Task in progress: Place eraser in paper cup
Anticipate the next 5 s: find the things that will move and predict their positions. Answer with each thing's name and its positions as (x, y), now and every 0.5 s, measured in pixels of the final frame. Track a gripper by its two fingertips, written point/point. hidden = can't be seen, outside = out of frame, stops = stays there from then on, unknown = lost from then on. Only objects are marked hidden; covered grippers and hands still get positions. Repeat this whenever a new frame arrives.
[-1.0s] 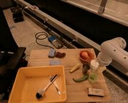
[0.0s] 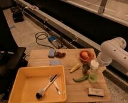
whiteboard eraser: (96, 92) (96, 92) (96, 92) (96, 92) (96, 92) (96, 92) (96, 92) (96, 92) (96, 92) (96, 93) (99, 91)
robot's right gripper: (99, 73)/(96, 61) (99, 73)/(96, 61) (98, 75)/(95, 63) (102, 85)/(97, 72) (102, 86)/(97, 73) (104, 90)/(100, 77) (104, 94)/(100, 81) (101, 97)/(97, 84) (99, 99)/(96, 86) (97, 97)/(96, 89) (99, 91)/(99, 90)

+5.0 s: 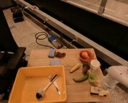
whiteboard eraser: (99, 91) (109, 88) (116, 78) (113, 72) (111, 66) (108, 60) (103, 59) (99, 59) (96, 61) (96, 62) (96, 62)
robot's right gripper: (99, 91)/(99, 90) (110, 87)/(110, 87) (117, 78)/(117, 77) (112, 65)/(112, 64) (109, 63)/(109, 63) (109, 61)/(109, 60) (103, 58)/(103, 58) (99, 63)/(98, 57) (97, 66)/(96, 57) (97, 67)/(97, 58) (101, 64)/(101, 55)

